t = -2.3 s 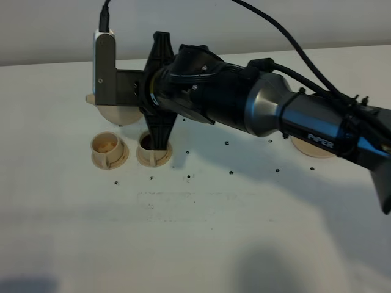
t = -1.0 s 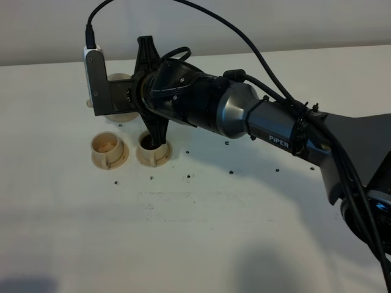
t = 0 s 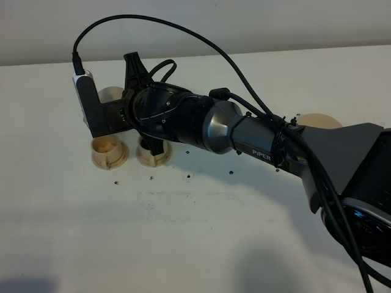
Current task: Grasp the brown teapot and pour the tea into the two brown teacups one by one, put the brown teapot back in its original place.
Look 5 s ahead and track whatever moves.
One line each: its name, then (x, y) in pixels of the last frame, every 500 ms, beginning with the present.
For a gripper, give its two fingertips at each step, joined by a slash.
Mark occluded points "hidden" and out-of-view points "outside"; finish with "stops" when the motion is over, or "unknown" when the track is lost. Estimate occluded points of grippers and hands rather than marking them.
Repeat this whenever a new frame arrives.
brown teapot: (114, 109) (118, 110) (121, 112) (124, 110) (126, 110) (128, 109) (129, 110) (129, 110) (127, 110) (123, 110) (123, 107)
black robot gripper: (142, 106)/(140, 100) (145, 106)/(142, 100) (147, 106)/(145, 101) (149, 103)/(146, 98) (150, 102)/(147, 97) (152, 100)/(148, 95) (152, 100)/(148, 95) (152, 99)/(147, 94) (148, 98)/(143, 93) (144, 96)/(139, 92) (144, 93)/(139, 89)

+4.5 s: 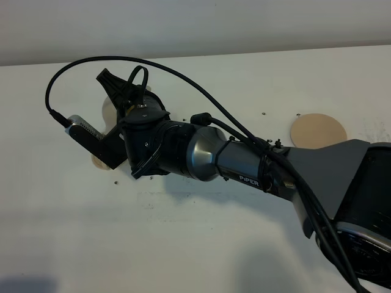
brown teapot: (123, 110) (123, 107) (123, 106) (122, 106) (122, 105) (120, 105) (120, 105) (119, 105) (119, 105) (118, 103) (113, 105)
black robot gripper: (144, 96)/(139, 92) (144, 93)/(139, 89) (143, 92)/(138, 88) (142, 92)/(137, 88) (141, 91)/(137, 87) (140, 90)/(135, 86) (139, 90)/(134, 86) (138, 90)/(133, 86) (139, 89)/(134, 86) (138, 88)/(133, 84) (132, 89)/(127, 85)

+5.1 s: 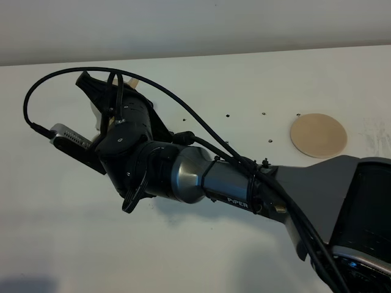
brown teapot: (112, 105) (115, 113) (117, 99) (84, 164) (110, 167) (112, 177) (113, 176) (131, 134) (224, 92) (308, 108) (314, 119)
black robot gripper: (131, 89)/(126, 85) (137, 101)/(132, 97) (144, 98)/(143, 92) (115, 171)/(118, 166) (136, 177)/(139, 172) (136, 188)/(139, 183) (137, 187)/(140, 181) (158, 144)/(160, 139) (244, 109)/(249, 104) (320, 129)/(326, 126) (323, 139)/(329, 136)

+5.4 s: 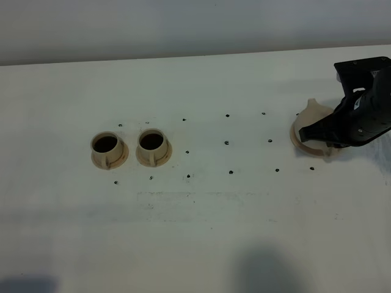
black robot gripper: (326, 146)/(332, 144) (326, 149)/(332, 148) (327, 138)/(340, 138) (328, 131)/(344, 133) outside outside outside outside outside outside outside

